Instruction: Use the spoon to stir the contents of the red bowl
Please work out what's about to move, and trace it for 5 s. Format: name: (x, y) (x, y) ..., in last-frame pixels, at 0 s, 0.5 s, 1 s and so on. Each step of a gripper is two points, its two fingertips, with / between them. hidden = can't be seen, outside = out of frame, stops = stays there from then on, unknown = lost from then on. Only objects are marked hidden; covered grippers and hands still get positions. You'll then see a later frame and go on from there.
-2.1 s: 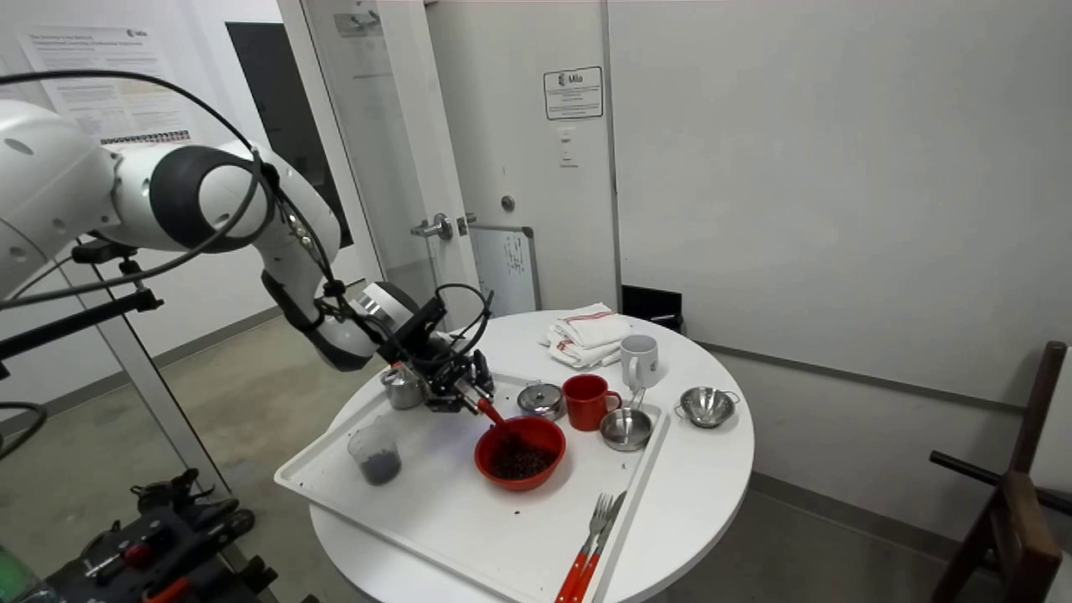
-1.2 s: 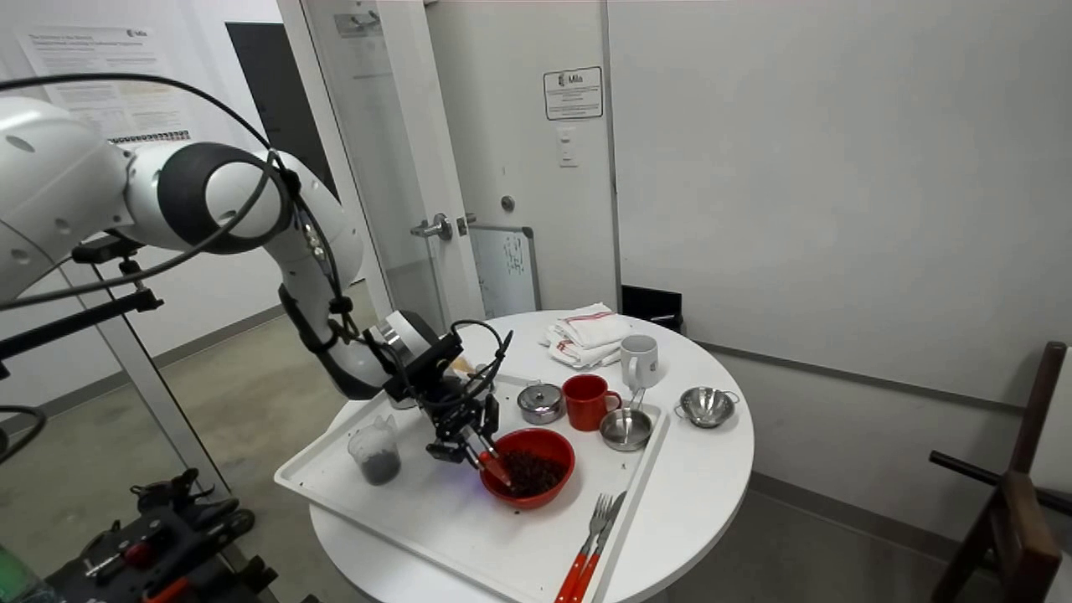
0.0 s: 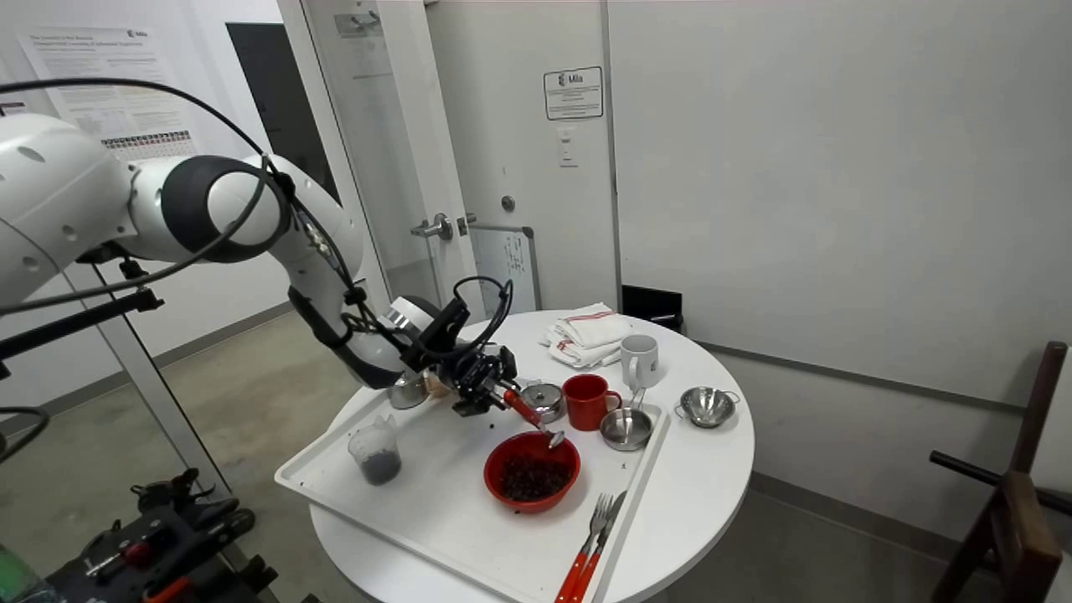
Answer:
red-handled spoon: (533, 417) (530, 424) (522, 438) (514, 443) (517, 449) (523, 456) (529, 462) (537, 473) (539, 463) (534, 422) (523, 432)
gripper: (518, 393)/(510, 403) (519, 397)/(512, 407) (510, 413)/(502, 423) (505, 419)/(497, 429) (499, 405)/(492, 414) (510, 423)/(502, 432) (525, 442)/(516, 452) (529, 450)/(520, 460) (533, 442)/(523, 452) (525, 399)/(517, 409) (513, 391)/(506, 400)

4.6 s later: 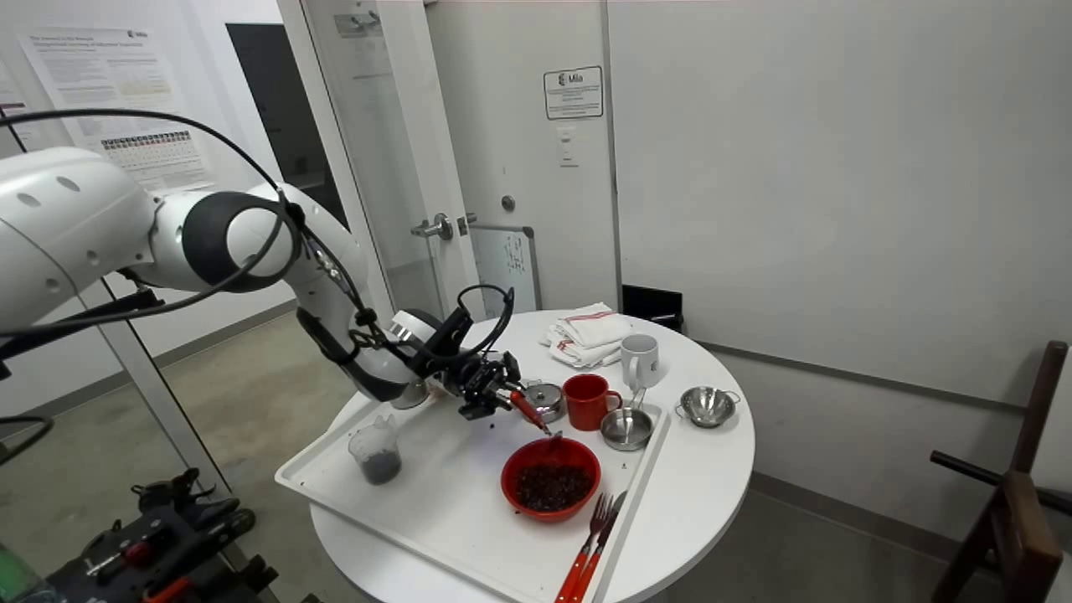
red-handled spoon: (533, 414) (521, 436) (509, 459) (502, 480) (526, 497) (540, 479) (543, 444) (534, 411) (514, 392) (480, 400) (451, 409)
red bowl with beans: (551, 479) (544, 481) (537, 483) (535, 489) (558, 504) (561, 506) (562, 501) stops
gripper: (523, 393)/(515, 403) (511, 394)/(504, 403) (497, 433)/(489, 442) (501, 461)/(491, 471) (521, 475)/(510, 484) (533, 459)/(523, 470) (538, 417)/(529, 427) (525, 388)/(517, 398) (495, 377)/(487, 386) (444, 385)/(435, 391) (426, 432)/(418, 434)

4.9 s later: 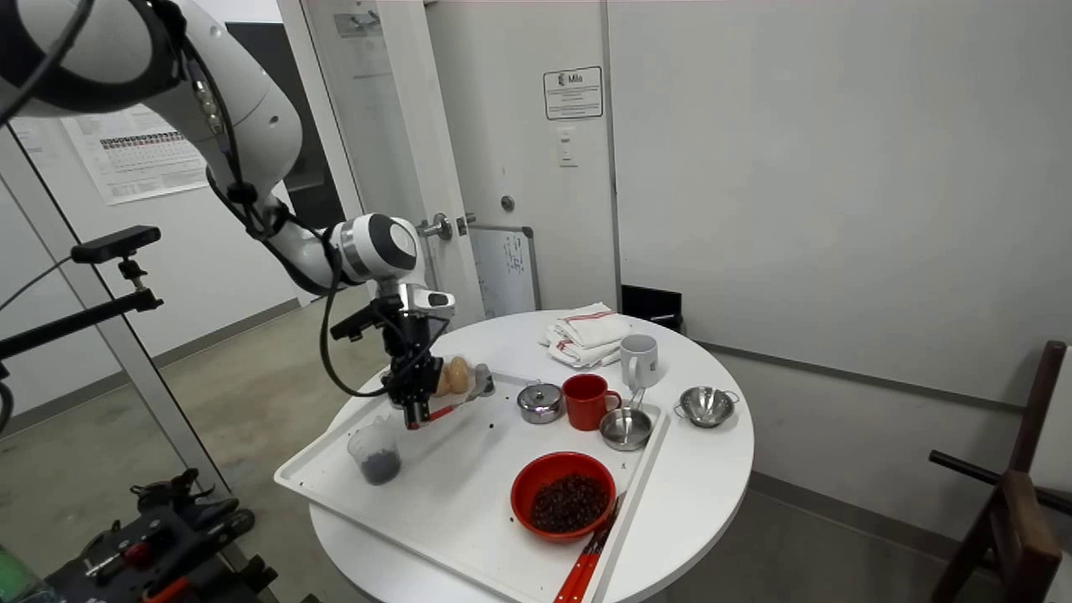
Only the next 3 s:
red-handled spoon: (451, 407) (457, 424) (463, 440) (469, 456) stops
gripper: (425, 426)/(418, 428) (423, 467)/(416, 467) (424, 484)/(418, 483) (442, 487)/(435, 487) (447, 493)/(439, 492) (460, 488)/(432, 486) (466, 453)/(433, 449)

